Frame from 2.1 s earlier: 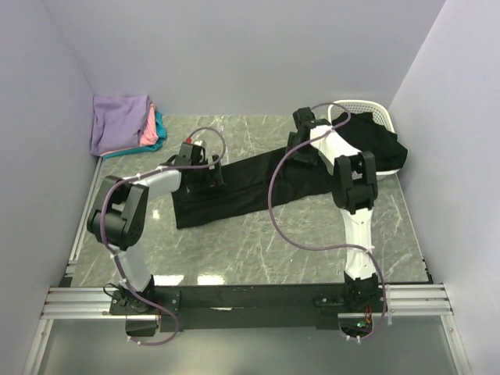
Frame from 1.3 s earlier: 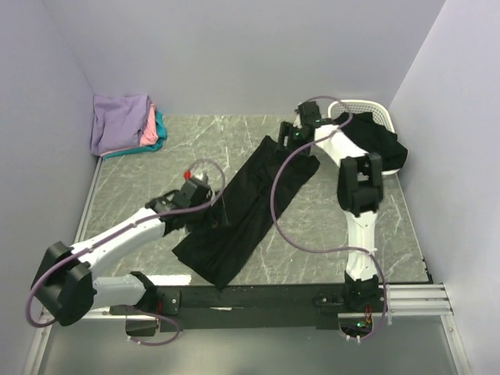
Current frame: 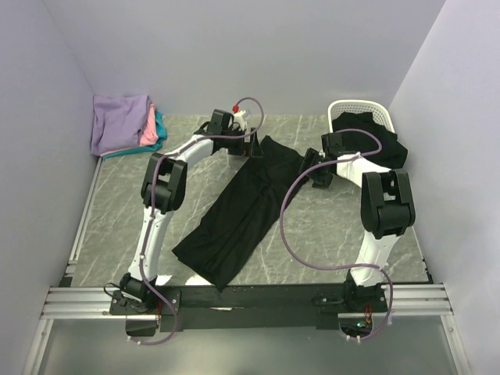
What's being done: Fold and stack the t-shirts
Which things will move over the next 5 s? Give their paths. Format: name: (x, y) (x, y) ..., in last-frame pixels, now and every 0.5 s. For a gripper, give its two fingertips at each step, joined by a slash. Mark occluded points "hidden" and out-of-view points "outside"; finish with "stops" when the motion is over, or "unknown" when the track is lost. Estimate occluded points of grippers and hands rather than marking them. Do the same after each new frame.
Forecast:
black t-shirt: (244, 210) (243, 210) (243, 209) (238, 193) (236, 189) (236, 189) (236, 189) (239, 192) (241, 195) (241, 196) (242, 199)
robot's left gripper: (248, 155)/(264, 157) (255, 153)/(267, 155) (260, 158)/(260, 158) (226, 136)/(226, 136) (205, 148)/(223, 141) (197, 207)/(219, 200) (193, 234)/(215, 225) (205, 242)/(208, 241) (206, 249)/(210, 247) (208, 251)/(226, 244) (216, 254)/(216, 254)
robot's right gripper: (297, 177)/(312, 185) (291, 166)/(304, 174) (285, 157)/(300, 165) (286, 155)/(305, 164) (272, 193)/(292, 199) (262, 237)/(282, 240) (247, 250)/(264, 251) (257, 255)/(257, 255) (269, 257)/(283, 259) (266, 258)/(285, 261) (262, 261)/(263, 261)

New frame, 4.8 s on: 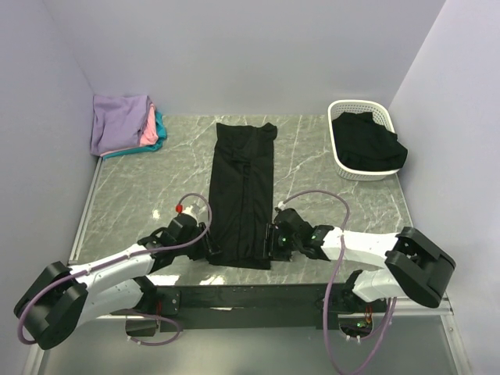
black t-shirt: (241, 196) (244, 205) (243, 205) (242, 194) (241, 185) (241, 179) stops
robot's left gripper: (215, 252)/(221, 249) (222, 266)/(222, 266) (230, 256)/(230, 256) (224, 236)/(224, 236) (225, 209)/(225, 209) (221, 184)/(221, 184) (206, 184)/(228, 178) (211, 176)/(233, 170) (220, 203)/(242, 198) (224, 195)/(246, 190) (222, 183)/(244, 178)
robot's right gripper: (255, 256)/(266, 258) (270, 265)/(270, 265) (274, 257)/(274, 257) (267, 237)/(267, 237) (266, 208)/(266, 208) (262, 188)/(262, 188) (260, 178)/(274, 178) (261, 175)/(274, 175) (253, 198)/(265, 197) (250, 197)/(262, 197) (249, 181)/(260, 181)

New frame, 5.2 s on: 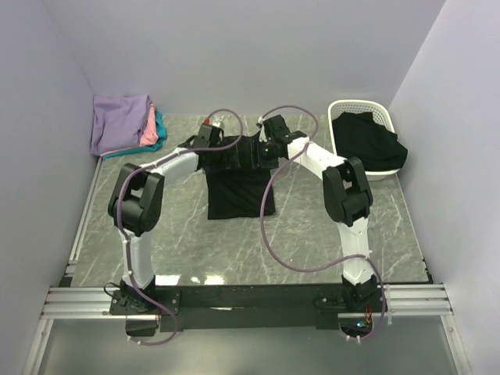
black t-shirt: (240, 177) (240, 177) (240, 177) (240, 177) (240, 177) (239, 178) (239, 181) (240, 181) (242, 183) (245, 198) (246, 210)
robot's left gripper: (219, 170)/(241, 166) (213, 155)/(234, 151) (209, 194)/(230, 189) (205, 214)/(226, 209) (206, 213)/(227, 207) (216, 212)/(226, 209) (214, 218)/(214, 218) (211, 217)/(221, 215) (223, 215)/(223, 215) (227, 239)/(227, 239) (220, 231)/(220, 231)
robot's right gripper: (249, 170)/(260, 170) (254, 160)/(267, 160) (273, 191)/(286, 190) (269, 209)/(282, 210) (265, 208)/(276, 209) (266, 212)/(268, 212) (272, 216)/(272, 216) (267, 215)/(278, 216) (267, 217)/(267, 217) (273, 239)/(273, 239) (274, 234)/(274, 234)

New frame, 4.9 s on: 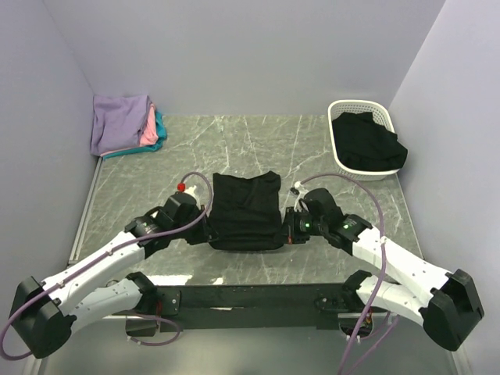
black t-shirt: (246, 213) (246, 202) (245, 195) (244, 188) (244, 185) (244, 185) (244, 184) stops
robot's left gripper: (218, 237)/(218, 237) (222, 208)/(222, 208) (222, 180)/(222, 180) (222, 165)/(224, 164) (209, 161)/(229, 153) (221, 178)/(239, 172) (228, 177)/(246, 171) (231, 160)/(248, 154) (218, 160)/(237, 154) (219, 163)/(238, 158) (217, 168)/(236, 163)
robot's right gripper: (274, 239)/(274, 239) (271, 212)/(271, 212) (268, 183)/(268, 183) (266, 175)/(269, 176) (269, 163)/(284, 166) (250, 173)/(263, 174) (245, 185)/(258, 187) (252, 164)/(266, 166) (262, 167)/(277, 169) (254, 170)/(269, 172) (255, 178)/(269, 180)

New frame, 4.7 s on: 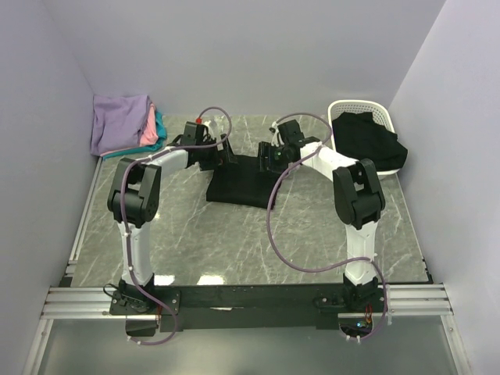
black t-shirt: (245, 181) (248, 181) (249, 180) (249, 180) (249, 180) (246, 180) (249, 182) (251, 184) (257, 188) (269, 194) (269, 194)
robot's left gripper: (219, 168)/(238, 162) (213, 167)/(233, 162) (204, 169)/(225, 164) (207, 170)/(228, 165) (207, 171)/(228, 165) (207, 171)/(228, 166) (213, 170)/(233, 166) (224, 174)/(241, 171) (242, 192)/(256, 191) (231, 197)/(250, 195) (205, 182)/(229, 179)
robot's right gripper: (254, 174)/(268, 176) (256, 177)/(271, 180) (271, 179)/(288, 182) (273, 178)/(289, 181) (267, 179)/(281, 183) (266, 180)/(271, 182) (279, 168)/(296, 171) (283, 171)/(301, 174) (285, 179)/(303, 182) (289, 178)/(308, 181) (295, 168)/(315, 171)

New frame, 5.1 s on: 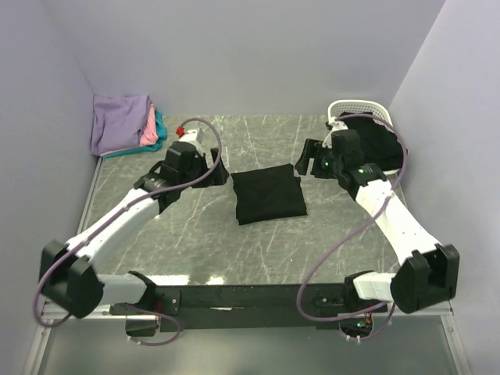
black t-shirt: (269, 194) (269, 194) (269, 194) (269, 194) (269, 194) (269, 194) (280, 182) (219, 112) (149, 112) (133, 114) (131, 116)
robot's left gripper: (202, 176)/(227, 174) (187, 163)/(213, 157) (192, 170)/(217, 165) (199, 202)/(222, 195) (217, 209)/(237, 203) (242, 199)/(257, 194) (269, 190)/(269, 190) (218, 100)/(218, 100) (138, 96)/(139, 96) (113, 115)/(113, 115) (87, 122)/(112, 118)
robot's right gripper: (296, 166)/(317, 168) (301, 165)/(324, 167) (302, 169)/(326, 171) (299, 171)/(323, 173) (298, 174)/(321, 177) (298, 176)/(321, 178) (298, 176)/(321, 178) (296, 179)/(319, 181) (292, 182)/(314, 184) (288, 182)/(309, 184) (283, 183)/(305, 185)

